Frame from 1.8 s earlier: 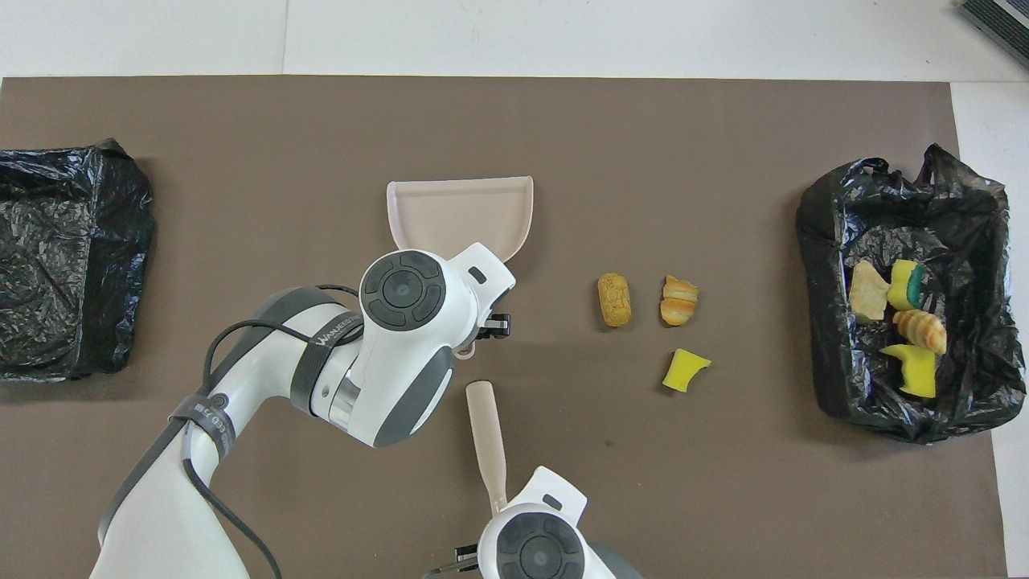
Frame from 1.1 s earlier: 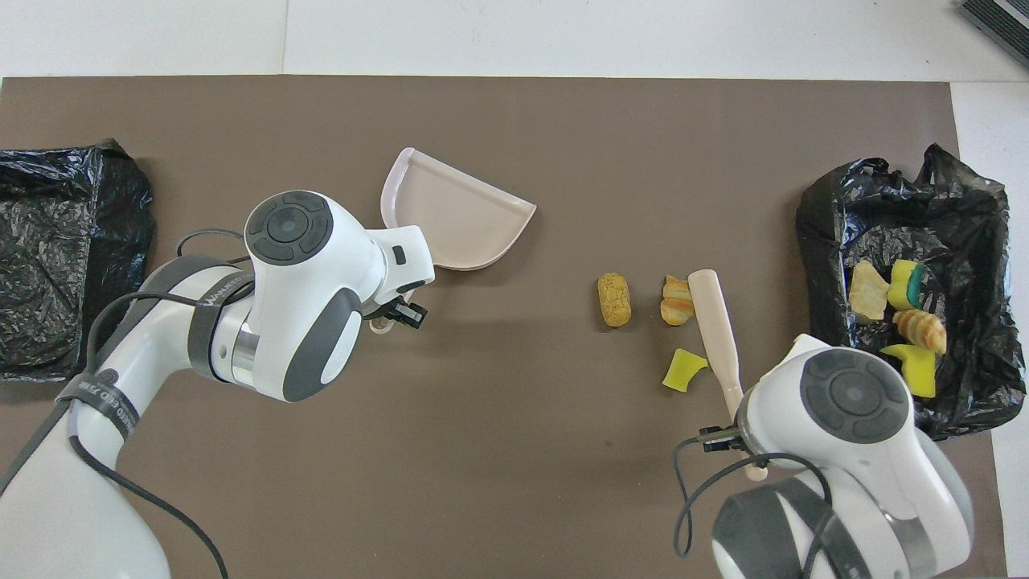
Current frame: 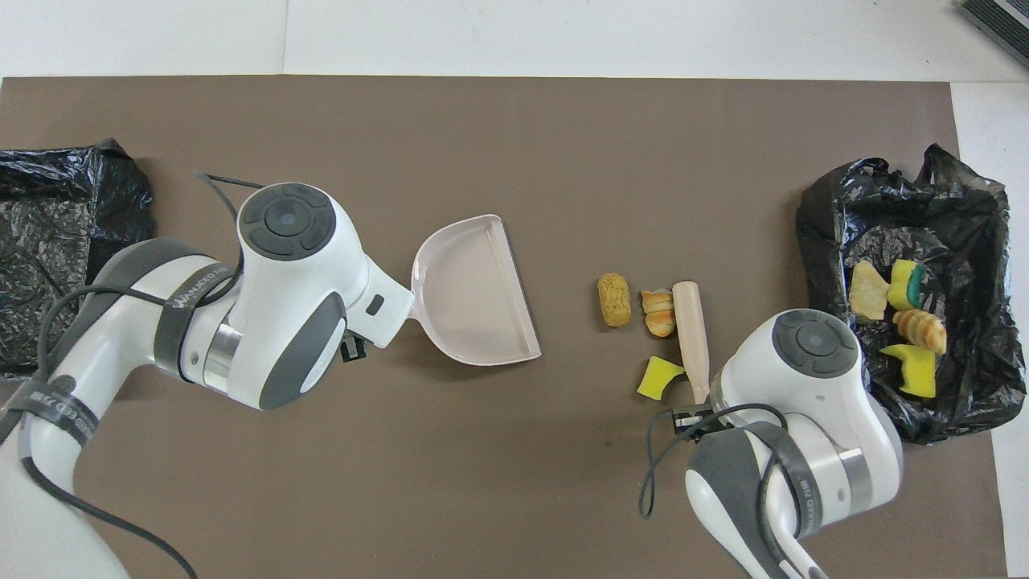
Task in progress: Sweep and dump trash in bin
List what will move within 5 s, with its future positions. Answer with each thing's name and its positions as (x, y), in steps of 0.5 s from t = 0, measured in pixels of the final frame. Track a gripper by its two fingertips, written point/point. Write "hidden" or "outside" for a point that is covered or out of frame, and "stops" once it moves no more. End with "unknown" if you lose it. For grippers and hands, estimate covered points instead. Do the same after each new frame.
beige dustpan: (466, 294) (475, 318) (477, 323) (481, 325) (482, 326) (479, 325) (487, 327) (496, 325) (477, 312) (433, 316) (422, 341)
beige hand brush: (698, 368) (631, 379) (584, 387) (567, 385) (582, 397) (627, 424) (637, 409) (642, 356) (636, 331) (616, 346) (583, 382)
golden brown nugget: (614, 299) (574, 293) (548, 284) (547, 281) (548, 281) (547, 283) (556, 284) (579, 294) (585, 307) (565, 314) (535, 332)
striped croissant piece: (658, 312) (600, 323) (558, 323) (505, 330) (467, 336) (465, 335) (471, 336) (479, 333) (461, 322) (417, 327) (407, 351)
yellow and green sponge piece: (659, 378) (590, 396) (544, 412) (531, 420) stops
robot's left gripper: (364, 338)/(359, 317) (366, 349)/(363, 328) (368, 347)/(367, 326) (376, 337)/(377, 316) (373, 337)/(373, 316) (370, 337)/(370, 316) (380, 340)/(381, 319) (380, 330)/(381, 309) (365, 331)/(366, 310) (303, 322)/(303, 300) (298, 369)/(297, 348)
robot's right gripper: (707, 438)/(690, 439) (638, 452)/(621, 451) (582, 460)/(566, 457) (539, 467)/(522, 462) (620, 479)/(600, 480) (669, 510)/(650, 515) (676, 488)/(659, 495) (671, 401)/(655, 407) (674, 387)/(658, 392) (651, 407)/(636, 411) (602, 453)/(587, 458)

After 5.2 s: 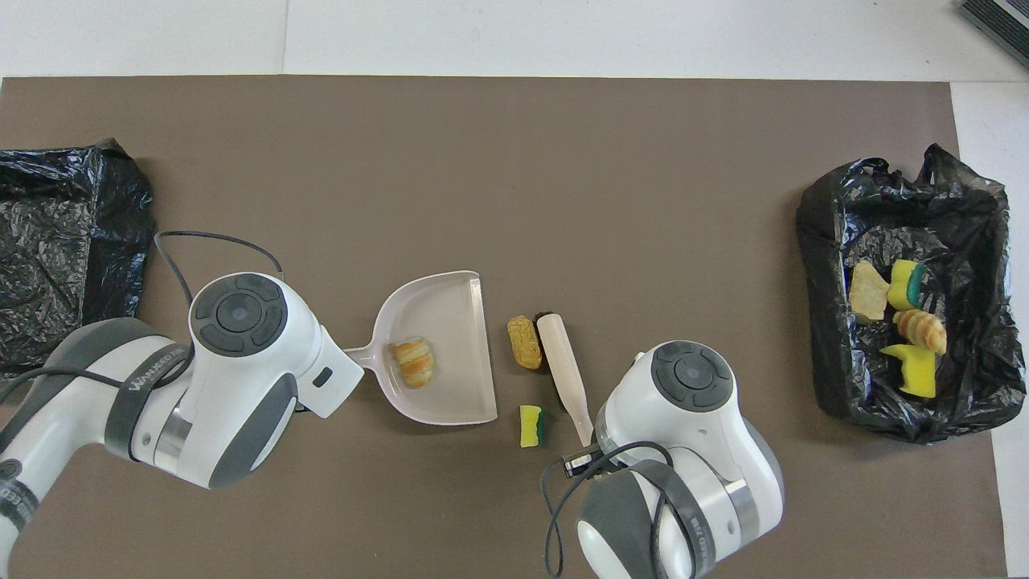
beige dustpan: (428, 351) (468, 355) (471, 355) (476, 355) (472, 365) (416, 354) (389, 403) (407, 449) (435, 454) (446, 434) (448, 409)
beige hand brush: (574, 396) (565, 406) (521, 413) (557, 391) (633, 434) (630, 447) (602, 475) (566, 494) (532, 484) (536, 461) (563, 439)
golden brown nugget: (524, 341) (520, 348) (476, 349) (488, 344) (485, 354) (430, 342) (404, 392) (422, 437) (450, 441) (461, 421) (461, 396)
striped croissant piece: (413, 360) (455, 366) (450, 370) (455, 368) (451, 374) (395, 363) (368, 413) (386, 458) (416, 462) (428, 443) (429, 420)
yellow and green sponge piece: (531, 425) (544, 434) (535, 434) (529, 437) (525, 453) (519, 471) (518, 474) (512, 473) (520, 467) (512, 455) (489, 441)
robot's left gripper: (314, 377)/(313, 355) (361, 381)/(360, 359) (362, 379)/(360, 358) (364, 375)/(363, 354) (360, 374)/(361, 353) (295, 354)/(297, 333) (262, 403)/(265, 381) (284, 471)/(287, 448) (318, 481)/(318, 458) (346, 453)/(346, 432) (355, 441)/(355, 419)
robot's right gripper: (608, 465)/(592, 470) (594, 478)/(578, 482) (542, 490)/(526, 493) (579, 469)/(561, 471) (674, 511)/(656, 515) (666, 524)/(649, 528) (625, 556)/(606, 559) outside (538, 574)/(522, 572) (502, 553)/(486, 550) (487, 542)/(470, 538)

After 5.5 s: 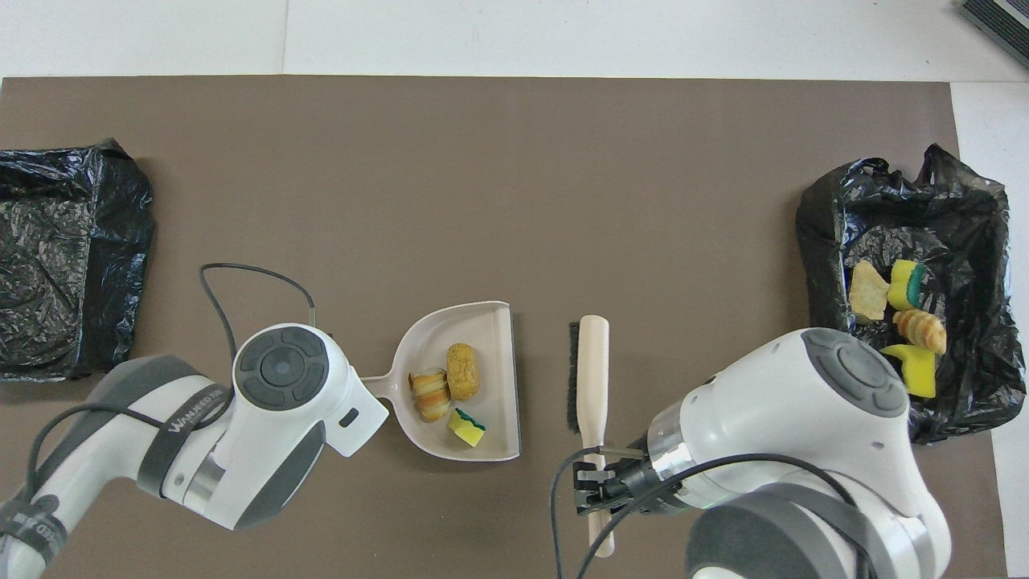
beige dustpan: (450, 383) (388, 307) (273, 251) (123, 271) (3, 295) (1, 289) (0, 286) hidden (30, 229) (114, 218) (205, 185)
beige hand brush: (592, 417) (626, 429) (556, 439) (512, 451) stops
golden brown nugget: (461, 370) (401, 298) (286, 241) (138, 259) (10, 279) (12, 268) (38, 255) (68, 246) stops
striped croissant piece: (429, 396) (367, 327) (254, 274) (146, 283) hidden hidden hidden (37, 274) stops
yellow and green sponge piece: (466, 426) (408, 357) (292, 304) (135, 325) (0, 350) (0, 336) (1, 329) stops
robot's left gripper: (333, 404)/(333, 382) (257, 333)/(256, 311) (134, 286)/(134, 263) outside outside outside outside outside outside outside (96, 275)/(82, 256)
robot's right gripper: (601, 509)/(581, 507) (647, 513)/(628, 515) (569, 519)/(550, 519) (521, 525)/(504, 526) (523, 526)/(506, 527) (537, 523)/(492, 525) (579, 431)/(517, 426) (708, 323)/(645, 323) (822, 298)/(746, 297) (961, 300)/(868, 298) (1027, 302)/(932, 297)

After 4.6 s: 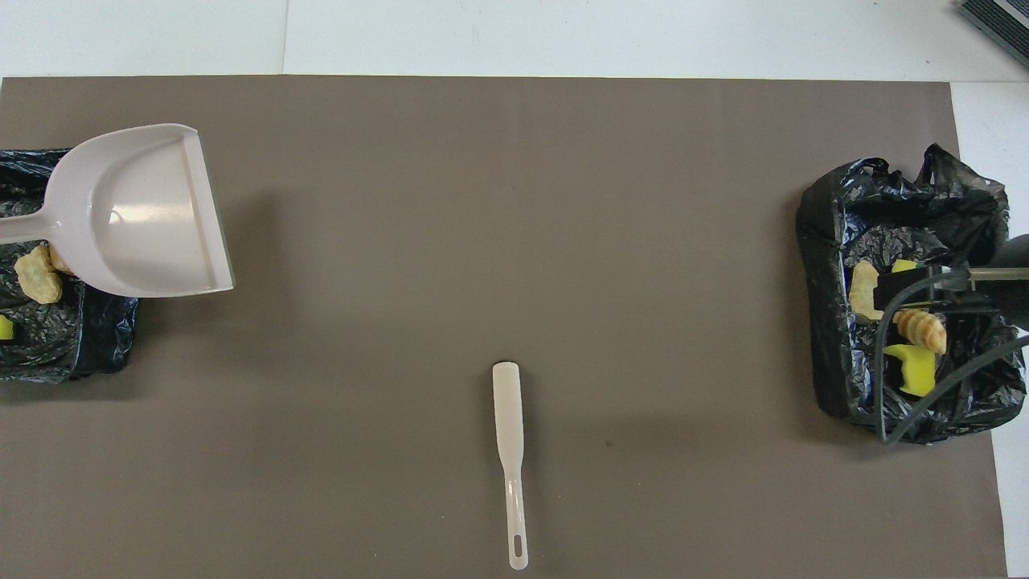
beige dustpan: (129, 216) (222, 181) (318, 169) (410, 184) (461, 191) (481, 199) stops
robot's left gripper: outside (121, 277)/(105, 260) (266, 287)/(245, 279) (395, 304)/(373, 300) (467, 307)/(445, 306) (501, 306)/(476, 307) (477, 287)/(416, 294) (364, 243)/(300, 251) (230, 246)/(164, 240) (168, 268)/(92, 258) (149, 297)/(67, 288)
robot's right gripper: (981, 301)/(886, 297) outside/(934, 301) (1026, 311)/(933, 315) (1015, 310)/(923, 316) (1005, 309)/(912, 317) (982, 308)/(890, 320) (981, 308)/(889, 320) (958, 308)/(867, 323) (969, 308)/(879, 321) (984, 307)/(893, 319) (1020, 308)/(927, 315)

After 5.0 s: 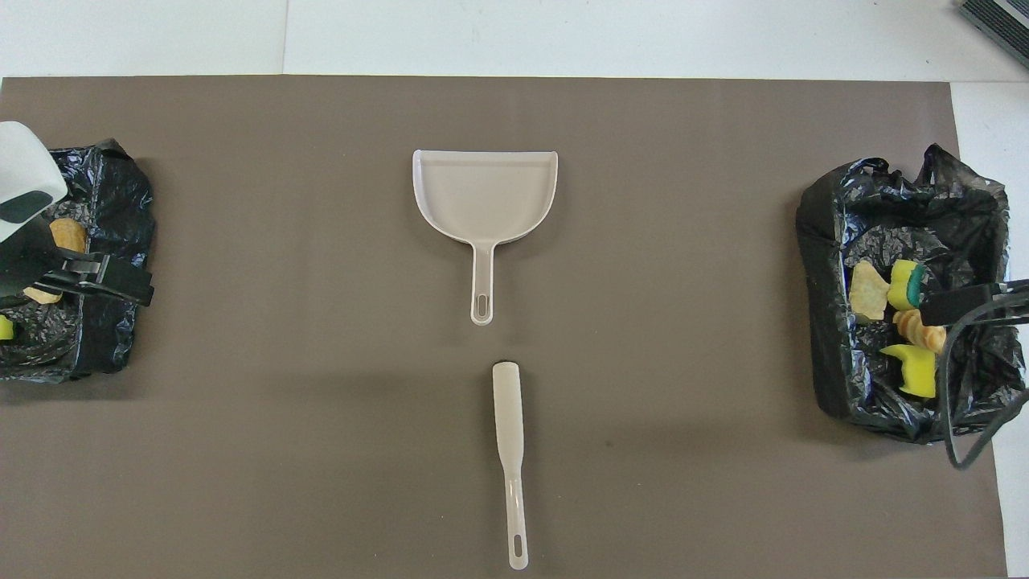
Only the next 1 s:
robot's left gripper: (148, 300)/(66, 291) (135, 296)/(51, 289) (124, 283)/(40, 277)
robot's right gripper: (1023, 306)/(929, 313) (1009, 303)/(917, 310) (1001, 303)/(911, 310)

